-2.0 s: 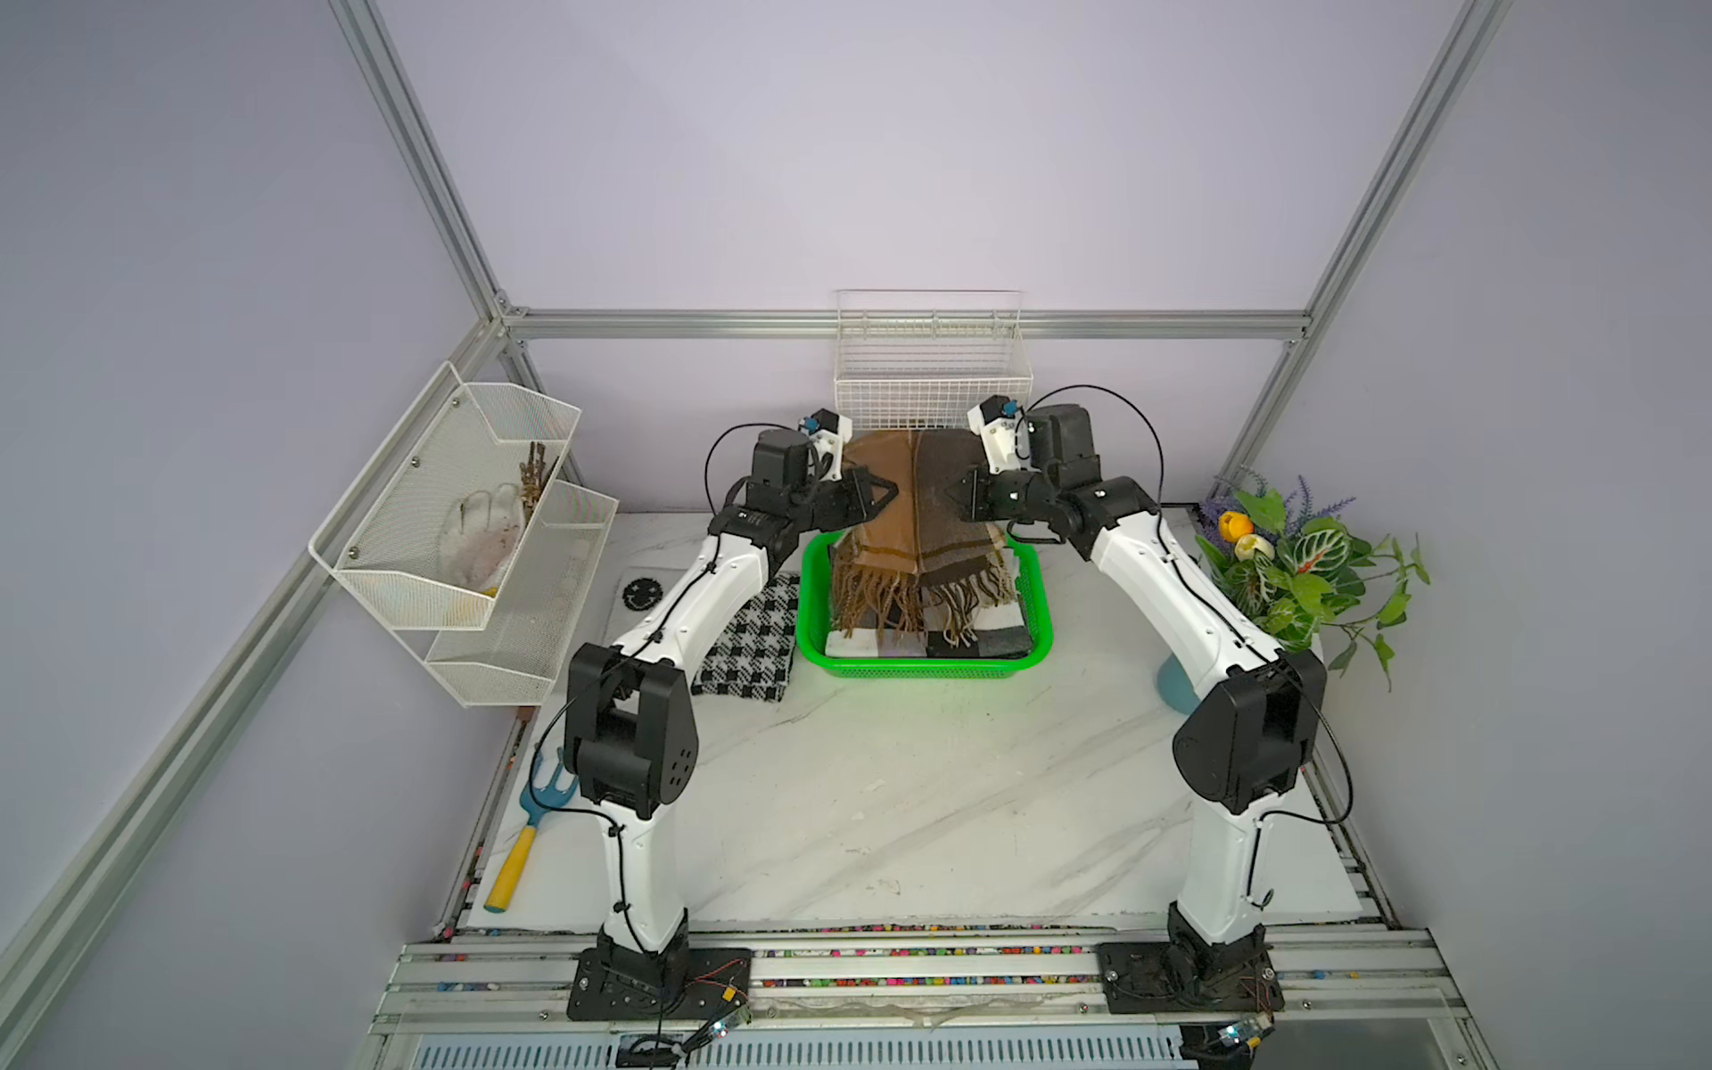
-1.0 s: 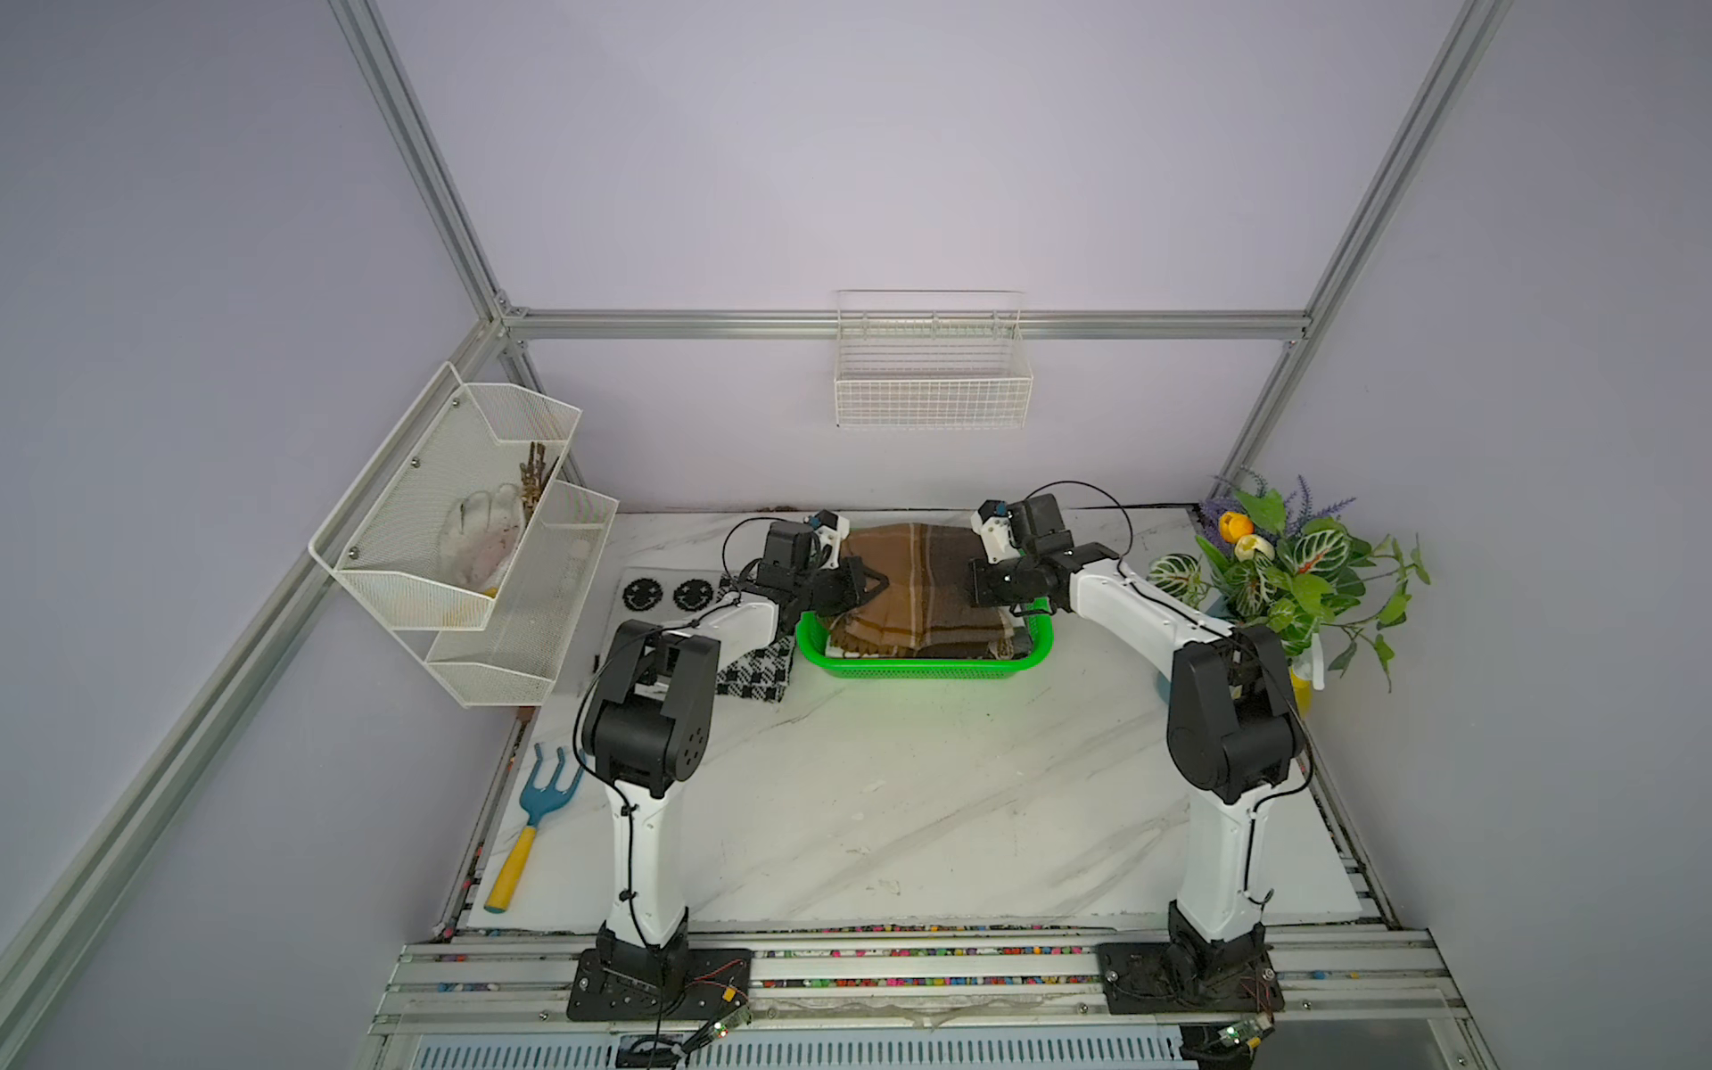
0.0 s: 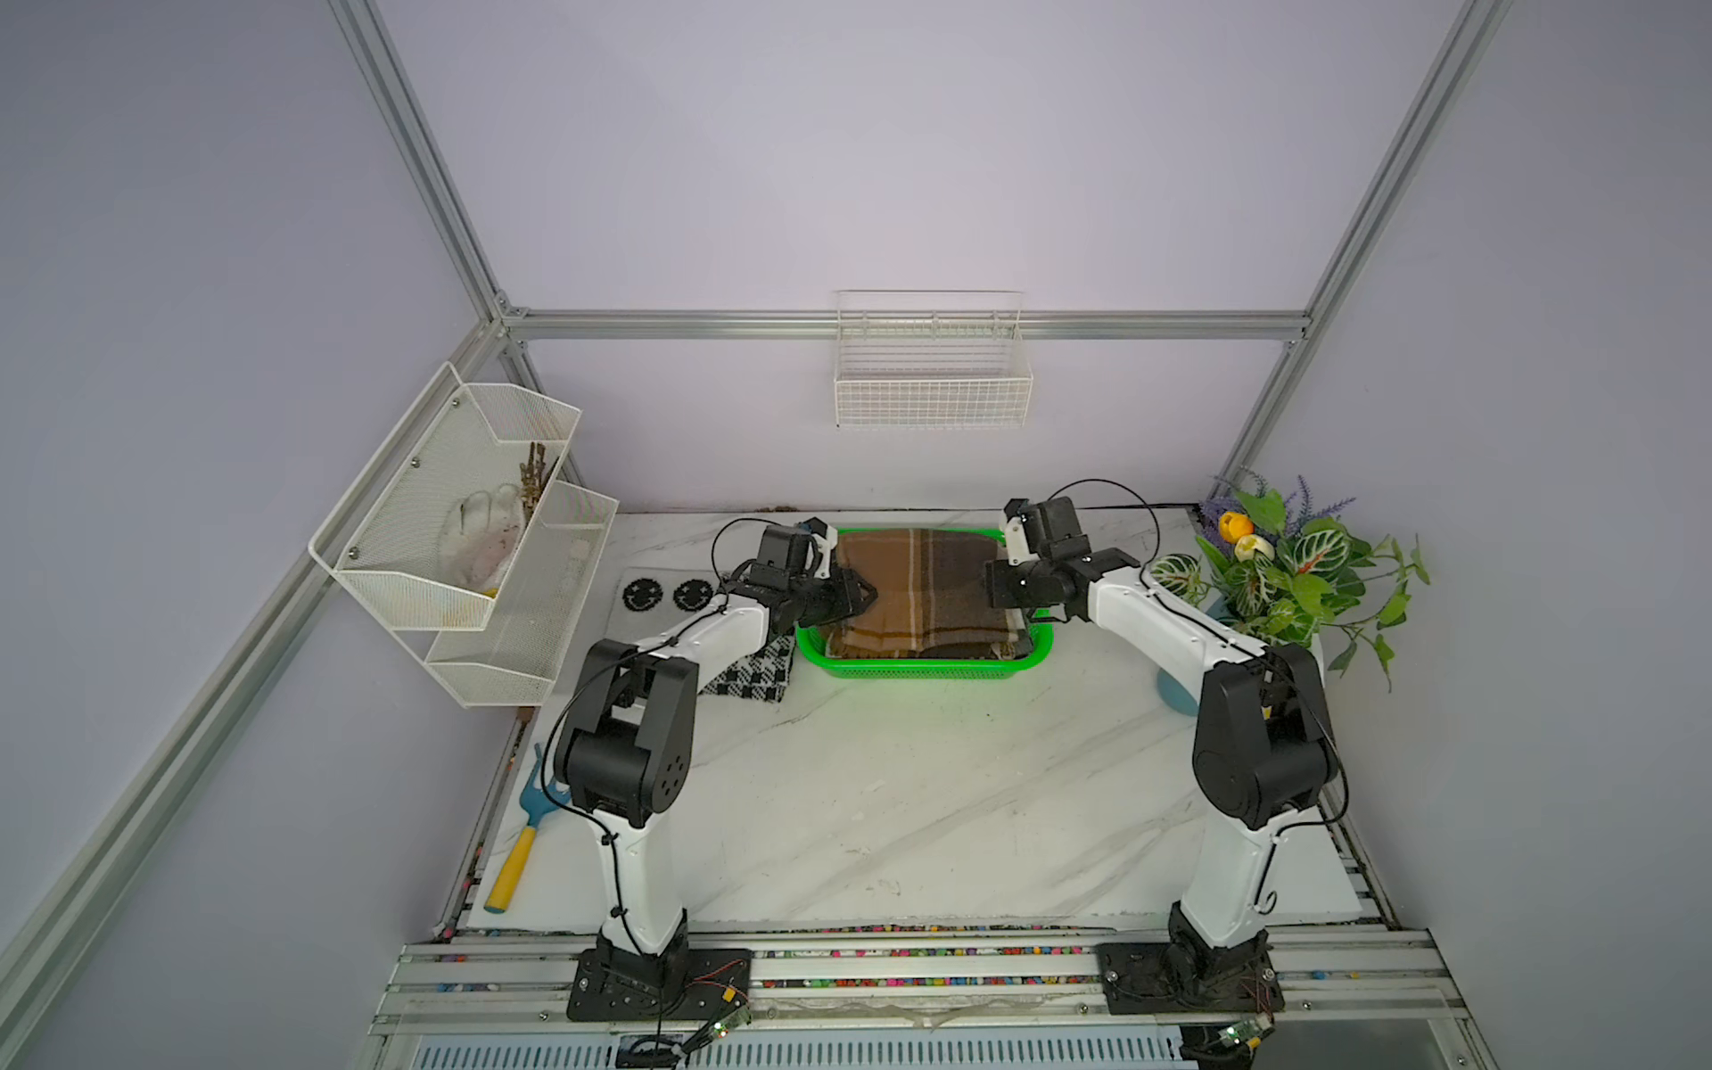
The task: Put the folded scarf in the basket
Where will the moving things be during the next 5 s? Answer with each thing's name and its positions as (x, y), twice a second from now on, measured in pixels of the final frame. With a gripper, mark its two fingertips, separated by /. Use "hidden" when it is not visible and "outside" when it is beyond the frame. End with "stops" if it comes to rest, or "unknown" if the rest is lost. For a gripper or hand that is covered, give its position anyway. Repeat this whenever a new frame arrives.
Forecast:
black and white patterned scarf: (698, 634) (698, 634) (698, 634) (698, 634) (698, 637) (700, 651) (713, 692) (746, 762) (763, 787) (778, 787) (781, 786)
robot's left gripper: (857, 599)/(877, 592) (816, 595)/(840, 588) (742, 645)/(777, 634) (748, 678)/(794, 673) (755, 681)/(788, 678) (765, 694)/(767, 693) (785, 747)/(786, 747) (847, 788)/(849, 788) (878, 811)/(881, 811) (867, 827)/(901, 836) (803, 785)/(855, 790)
robot's right gripper: (978, 585)/(1007, 584) (973, 590)/(1008, 586) (948, 635)/(983, 624) (954, 653)/(988, 641) (951, 657)/(984, 644) (950, 665)/(982, 652) (915, 702)/(942, 688) (886, 741)/(914, 730) (880, 748)/(909, 737) (874, 764)/(905, 754) (870, 763)/(901, 755)

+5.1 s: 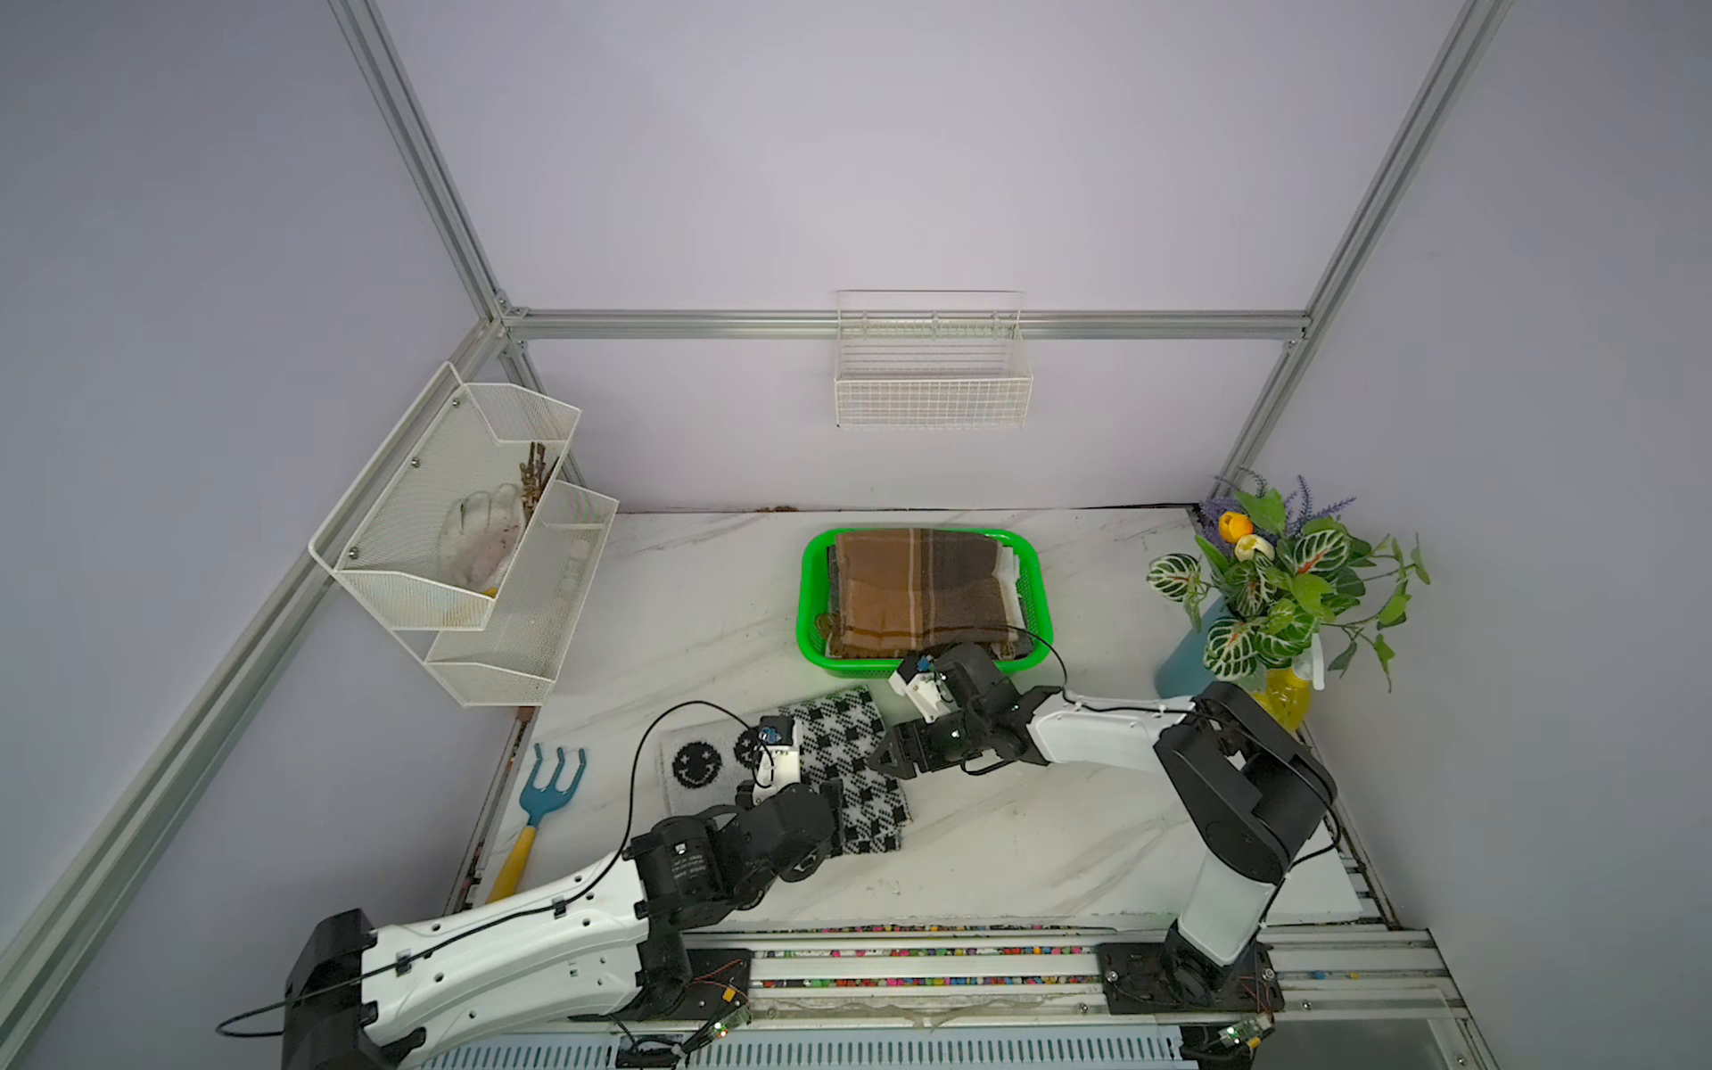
black and white patterned scarf: (781, 786) (781, 786) (818, 781) (872, 770) (885, 768) (885, 768) (886, 769) (893, 775) (902, 742) (921, 658) (933, 582)
robot's left gripper: (791, 784)/(843, 787) (761, 782)/(813, 780) (761, 784)/(814, 783) (759, 765)/(814, 760) (751, 764)/(807, 755) (775, 769)/(823, 759) (799, 767)/(837, 760) (835, 766)/(838, 766) (852, 715)/(856, 714) (873, 641)/(878, 641) (893, 563)/(898, 562)
robot's right gripper: (870, 765)/(901, 757) (843, 776)/(870, 768) (860, 786)/(862, 785) (947, 772)/(951, 772) (959, 769)/(963, 769) (952, 770)/(973, 769) (932, 773)/(955, 772) (937, 785)/(939, 785) (935, 748)/(939, 747) (955, 641)/(959, 640) (979, 563)/(984, 564)

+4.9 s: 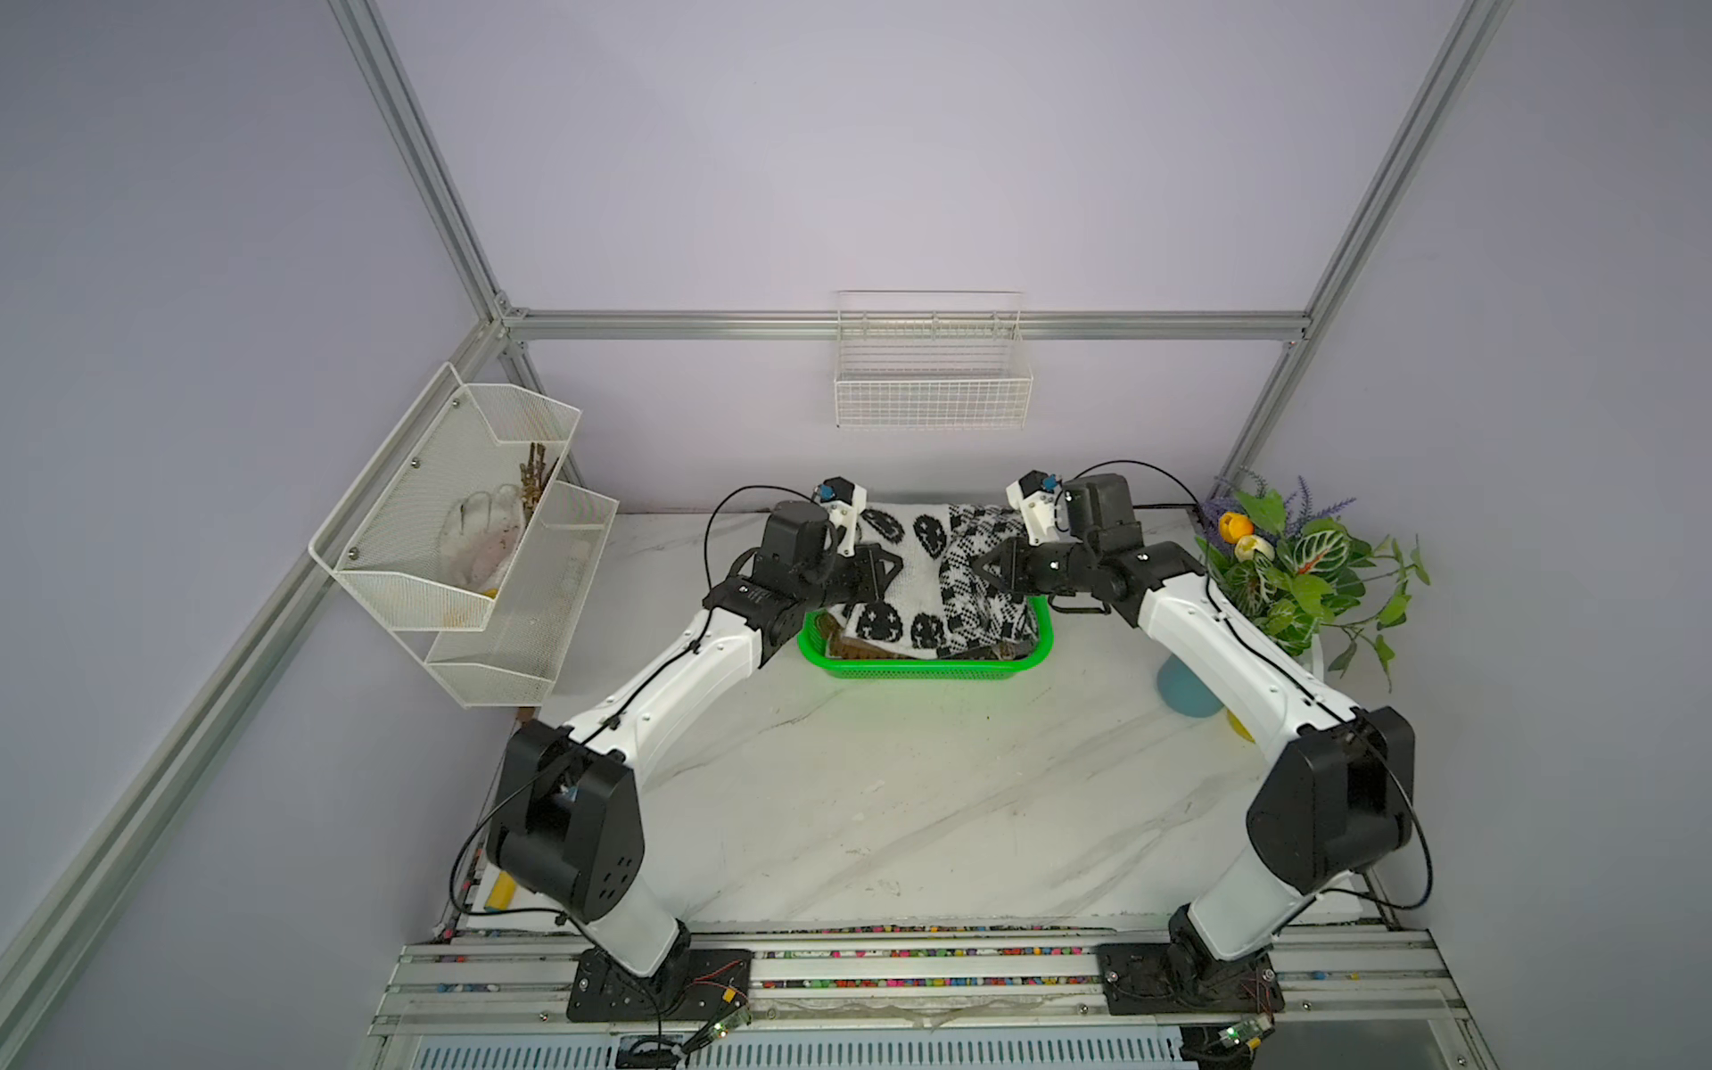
robot's left gripper: (896, 563)/(900, 563) (875, 581)/(879, 580) (865, 588)/(873, 586) (847, 588)/(872, 580) (825, 574)/(856, 566) (873, 545)/(894, 543) (880, 571)/(900, 569) (859, 568)/(881, 566) (799, 565)/(840, 562) (677, 660)/(748, 663) (647, 659)/(714, 656)
robot's right gripper: (976, 566)/(980, 566) (984, 582)/(989, 583) (983, 591)/(1003, 594) (999, 579)/(1027, 583) (1014, 576)/(1044, 579) (979, 548)/(992, 548) (968, 577)/(975, 577) (982, 568)/(991, 568) (986, 570)/(1018, 566) (1020, 654)/(1085, 633) (1072, 654)/(1138, 648)

